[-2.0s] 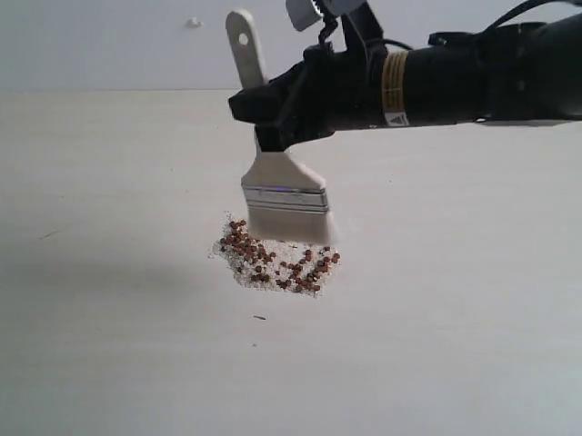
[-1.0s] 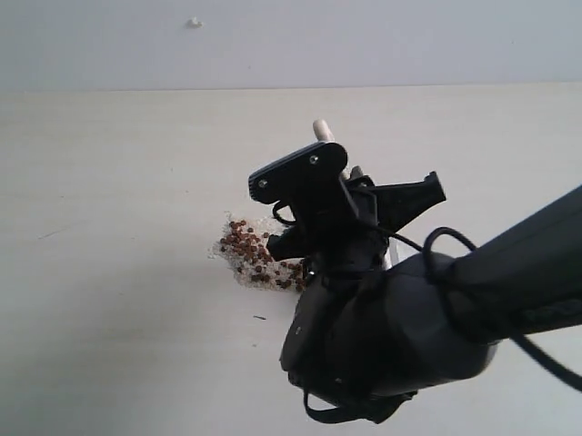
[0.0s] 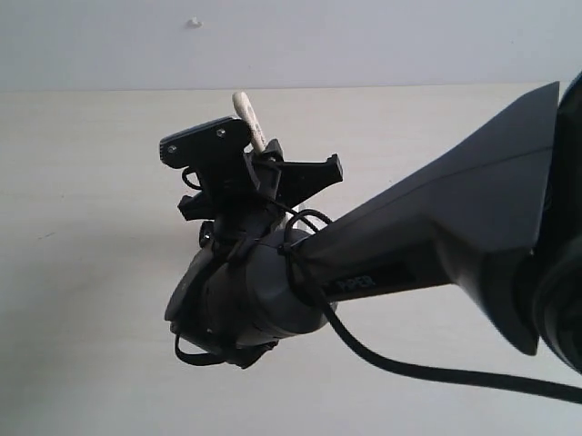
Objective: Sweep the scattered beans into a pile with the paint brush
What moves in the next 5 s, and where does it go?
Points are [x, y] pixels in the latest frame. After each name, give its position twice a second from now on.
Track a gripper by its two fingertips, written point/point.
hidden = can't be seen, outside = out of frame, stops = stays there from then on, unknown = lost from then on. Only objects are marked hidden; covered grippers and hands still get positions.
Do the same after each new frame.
wide paint brush with wooden handle: [286, 195] [269, 163] [328, 160] [323, 157] [311, 139] [293, 130] [347, 156] [307, 187] [315, 160] [317, 141] [296, 154]
robot's right gripper: [264, 149]/[272, 147] [250, 120]/[259, 117] [328, 109]/[336, 107] [282, 130]/[287, 123] [258, 117]/[263, 111] [258, 98]/[263, 93] [312, 123]/[318, 117] [273, 157]/[278, 150] [302, 94]/[309, 90] [288, 106]/[295, 102] [252, 152]/[256, 147]

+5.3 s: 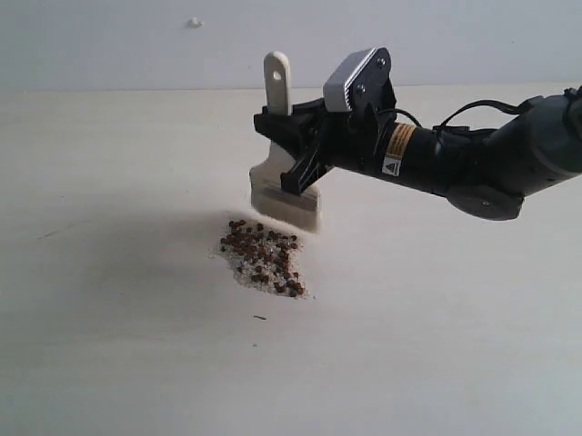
wide paint brush with wooden handle: [284, 161] [293, 121] [278, 135] [256, 163] [237, 175] [256, 168] [272, 213] [310, 205] [342, 153] [427, 142] [374, 194]
robot's right gripper: [257, 117]/[262, 112] [270, 79]/[277, 73] [221, 115]/[224, 108] [202, 153]/[202, 145] [202, 167]/[201, 159] [200, 124]/[199, 116] [214, 169]/[215, 165] [275, 156]/[276, 153] [289, 133]/[291, 130] [384, 83]/[393, 78] [380, 125]/[392, 123]

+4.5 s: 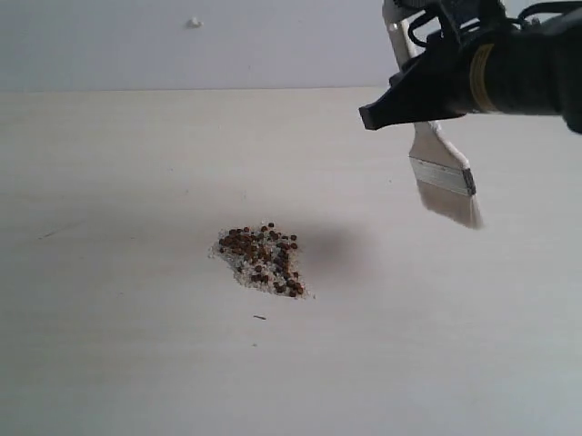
wide paint brush with wooden handle: [434, 142] [369, 198] [306, 249] [286, 230] [270, 200] [268, 167] [279, 162] [299, 186] [285, 180] [280, 139] [381, 119]
robot's right gripper: [391, 85]/[400, 81] [366, 143]/[378, 140] [290, 192]/[300, 190] [269, 178]/[278, 176] [259, 147]/[268, 146] [252, 116]/[262, 115] [277, 92]/[286, 89] [278, 142]/[287, 140] [240, 151]/[249, 148] [250, 81]/[260, 77] [345, 74]/[354, 69]

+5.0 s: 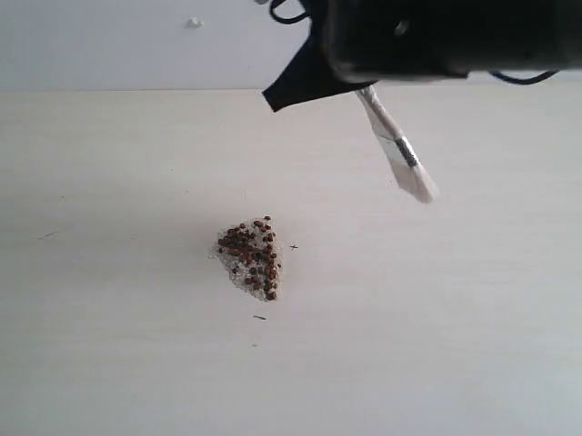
wide paint brush with wooden handle: [380, 114] [390, 189] [386, 254] [392, 265] [398, 275] [384, 279] [384, 298] [388, 306] [388, 313] stops
robot's right gripper: [335, 64]/[344, 58] [347, 136]/[356, 136] [338, 198]/[346, 199] [333, 196]/[339, 196] [353, 220]/[358, 223] [348, 222]/[352, 226] [346, 240]/[350, 244] [347, 243]/[369, 260] [393, 177]/[422, 183] [535, 53]/[536, 53] outside

